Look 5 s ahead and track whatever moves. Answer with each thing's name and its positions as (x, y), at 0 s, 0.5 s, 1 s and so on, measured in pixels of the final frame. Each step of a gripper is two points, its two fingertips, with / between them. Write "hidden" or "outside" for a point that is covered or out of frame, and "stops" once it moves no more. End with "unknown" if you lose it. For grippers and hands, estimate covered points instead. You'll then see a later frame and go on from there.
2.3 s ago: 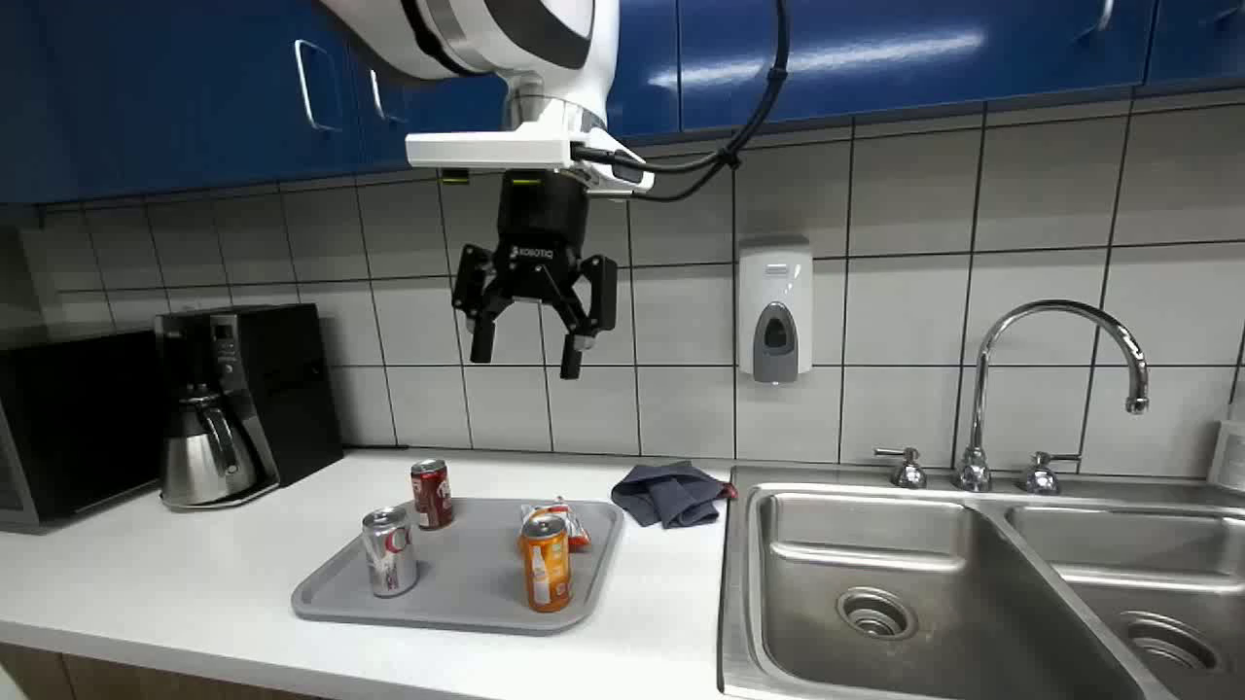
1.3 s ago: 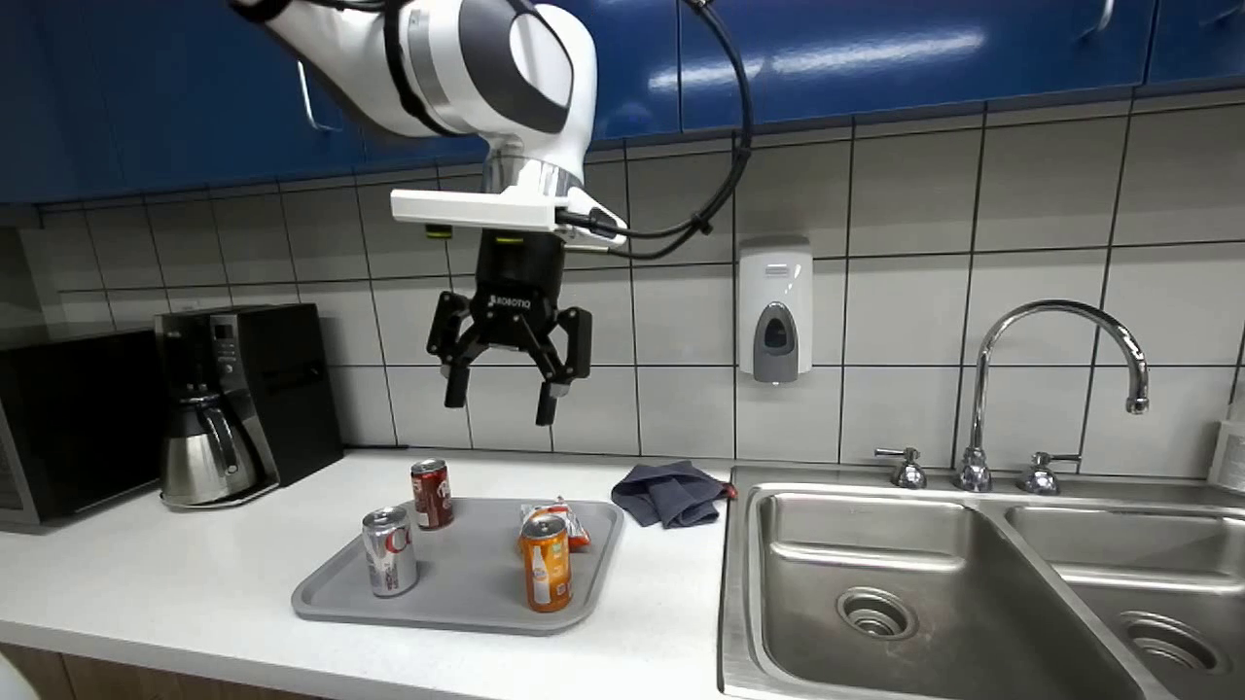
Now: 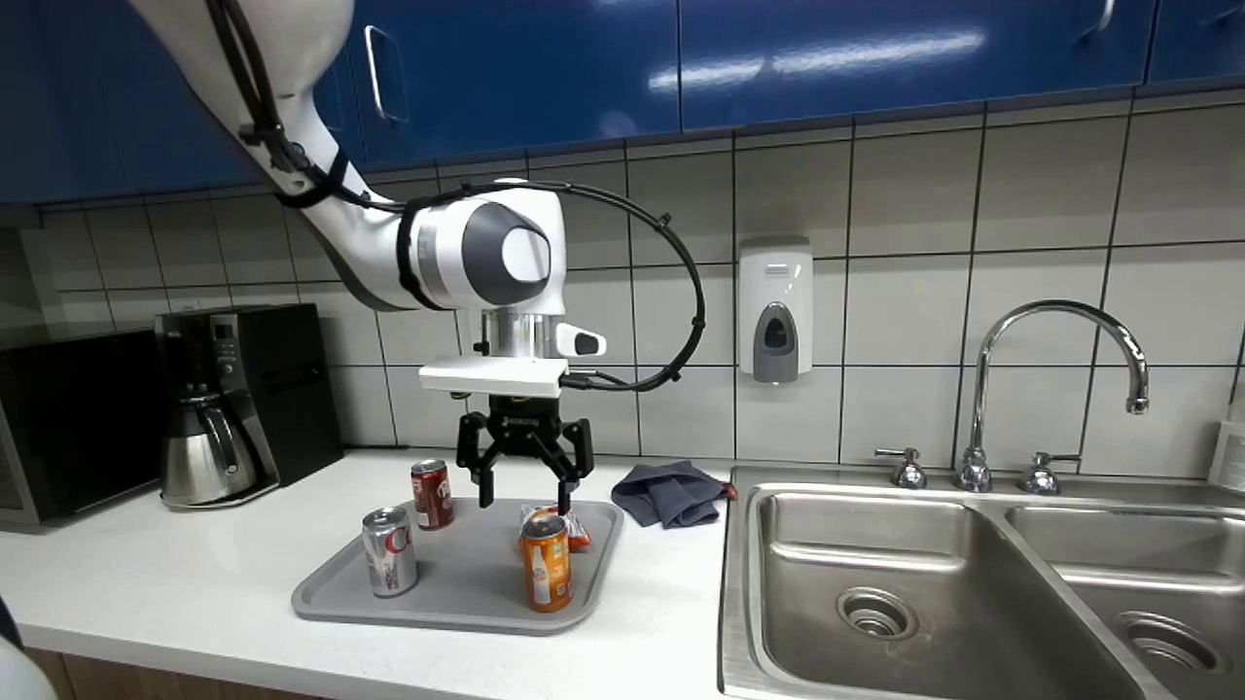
orange soda can: (547, 562) (547, 562) (547, 562) (547, 562) (547, 562) (547, 562) (547, 561) (548, 554) (554, 543) (607, 530) (632, 551)
gripper: (563, 513)/(490, 507) (579, 511)/(510, 508) (584, 517)/(518, 516) (577, 534)/(512, 533) (577, 539)/(512, 539) (575, 554)/(509, 554) (576, 557)/(509, 558) (567, 564)/(522, 565) (575, 542)/(530, 542) (631, 529)/(583, 528) (660, 552)/(612, 550)

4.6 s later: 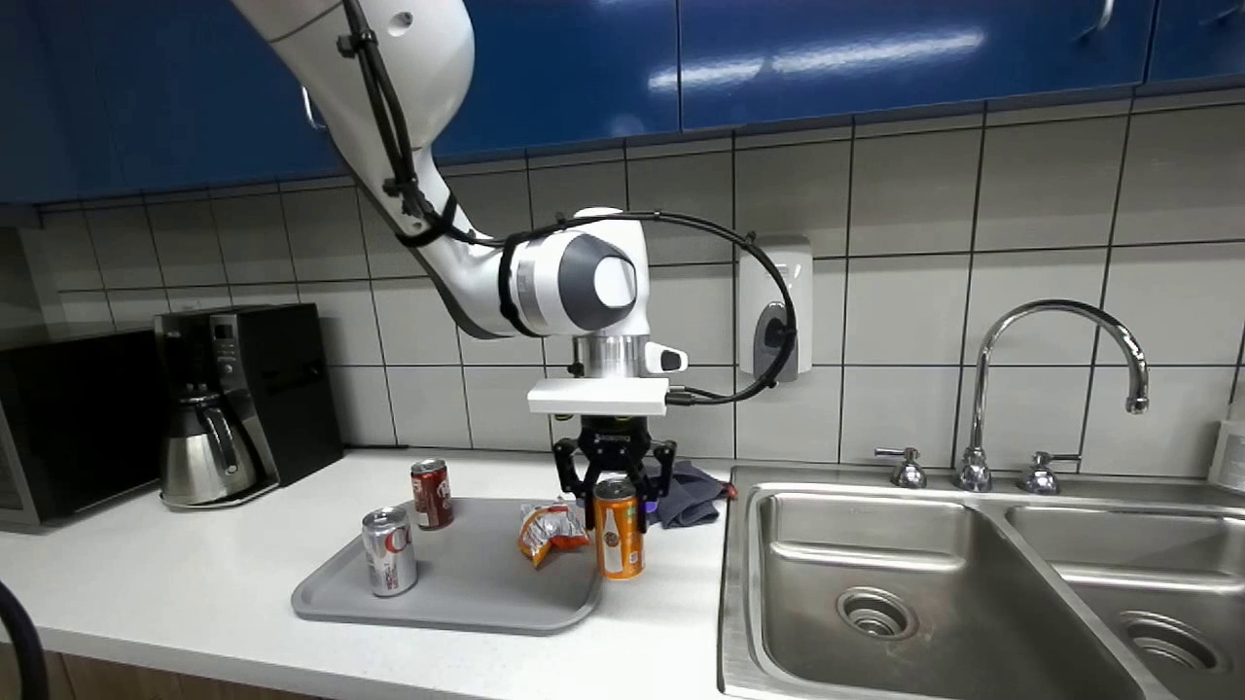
orange soda can: (619, 529) (635, 556) (647, 575) (652, 581) stops
gripper: (642, 531)/(594, 530) (661, 559)/(613, 556) (675, 577)/(627, 575) (691, 573)/(626, 572) (695, 567)/(622, 567) (696, 539)/(624, 541) (675, 500)/(603, 503) (602, 484)/(532, 488) (530, 477)/(459, 481) (472, 475)/(400, 481) (432, 479)/(360, 487)

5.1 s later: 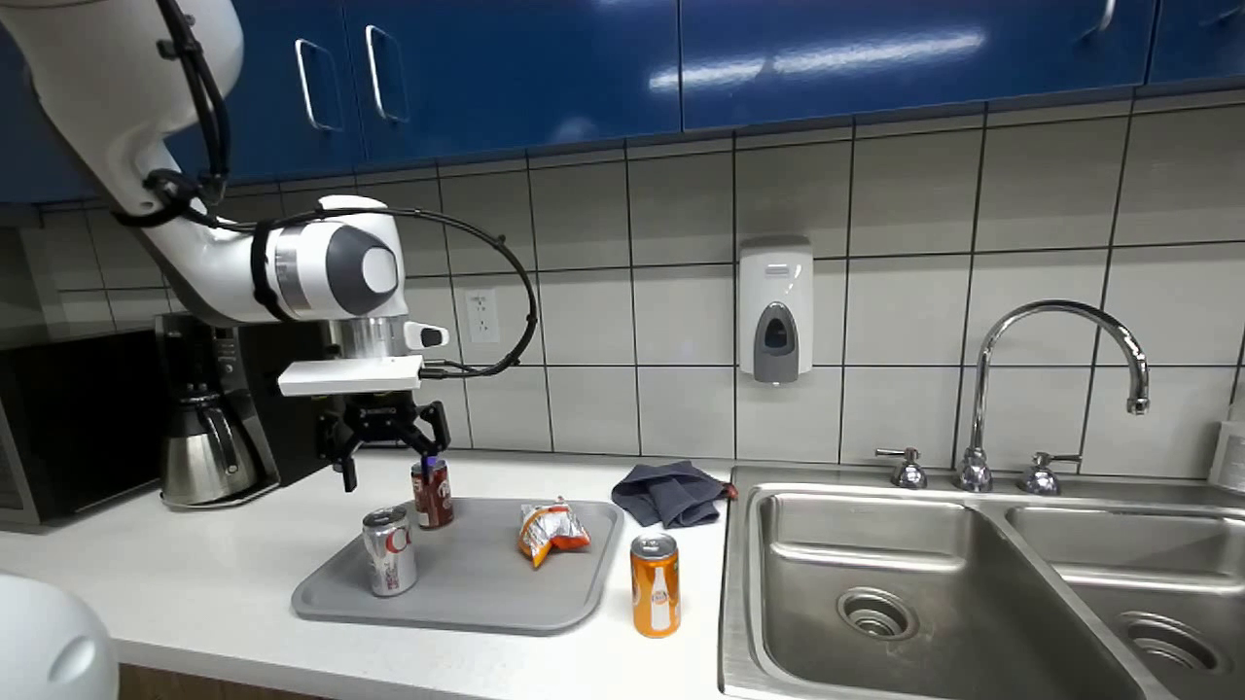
gripper: (427, 481)/(356, 489) (418, 491)/(348, 499) (415, 503)/(344, 511) (417, 517)/(348, 527) (416, 528)/(347, 539) (418, 538)/(349, 551) (412, 555)/(342, 569) (425, 528)/(359, 540) stops

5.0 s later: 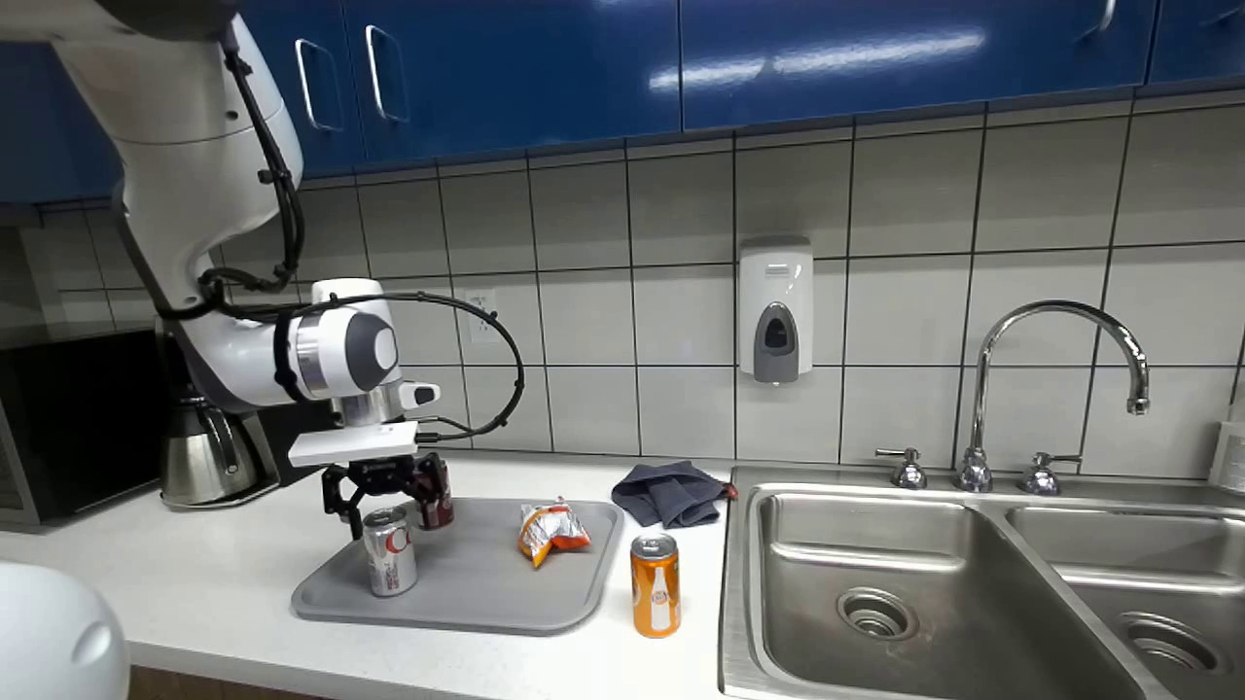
silver soda can: (389, 552) (389, 552) (389, 552) (389, 552) (385, 549) (372, 537) (366, 514) (344, 508) (318, 512) (308, 519) (306, 524)
gripper: (427, 525)/(362, 536) (426, 528)/(361, 540) (425, 533)/(359, 545) (418, 541)/(368, 551) (411, 542)/(366, 551) (397, 529)/(353, 538) (394, 505)/(351, 514) (363, 495)/(320, 505) (338, 501)/(294, 512) (332, 508)/(289, 520) (331, 513)/(287, 525)

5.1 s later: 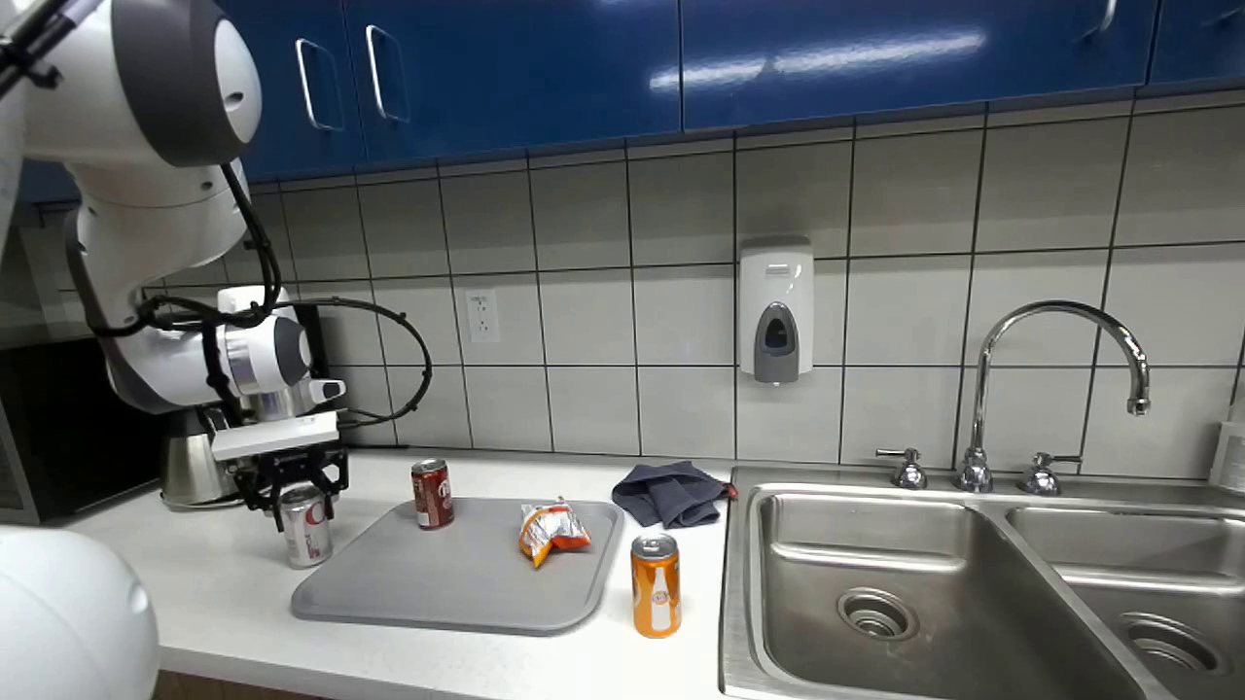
gripper: (331, 515)/(287, 527) (340, 507)/(278, 524) (340, 495)/(276, 512) (345, 461)/(282, 478) (375, 441)/(314, 456) (403, 444)/(345, 456) (423, 451)/(368, 459) (431, 455)/(378, 461) (442, 459)/(390, 464) (451, 461)/(401, 467) (455, 471)/(406, 477)

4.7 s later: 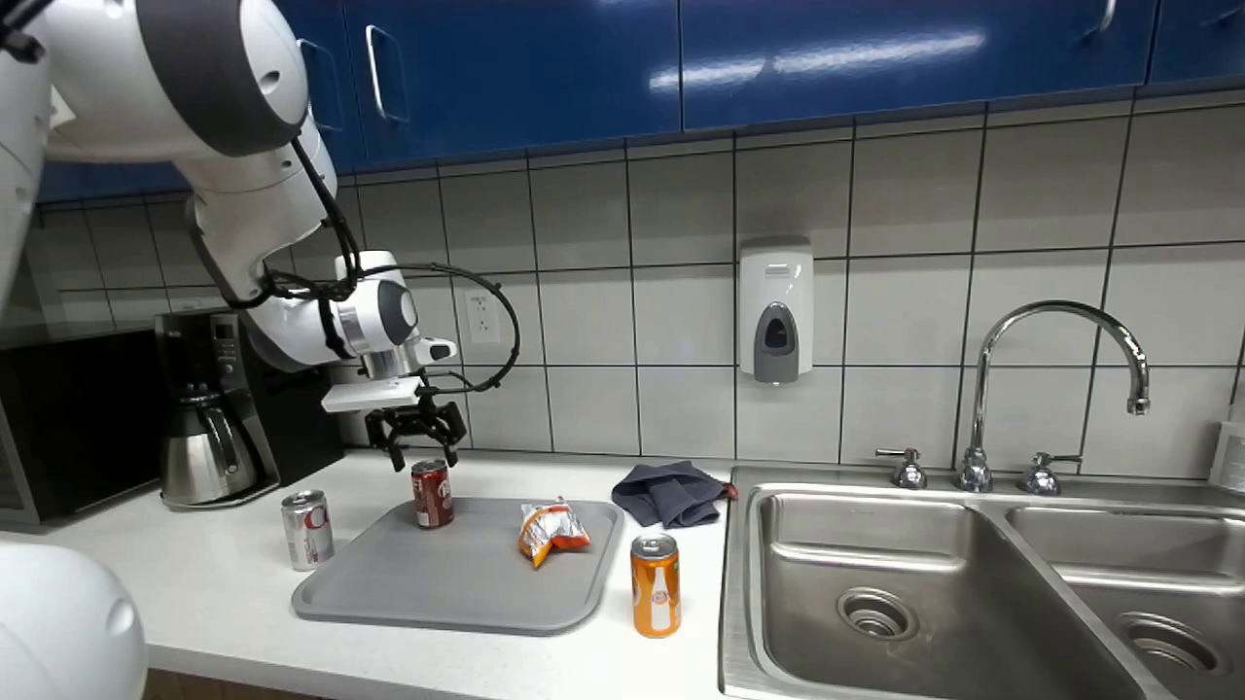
dark red soda can: (432, 494) (432, 494) (432, 494) (432, 494) (432, 494) (432, 494) (432, 494) (436, 494) (438, 494) (445, 487) (466, 469)
gripper: (453, 463)/(403, 469) (456, 476)/(407, 482) (458, 482)/(410, 488) (459, 490)/(411, 496) (459, 490)/(411, 496) (460, 491)/(412, 497) (464, 490)/(416, 496) (462, 492)/(419, 497) (456, 494)/(423, 498) (464, 486)/(431, 491) (487, 463)/(456, 466)

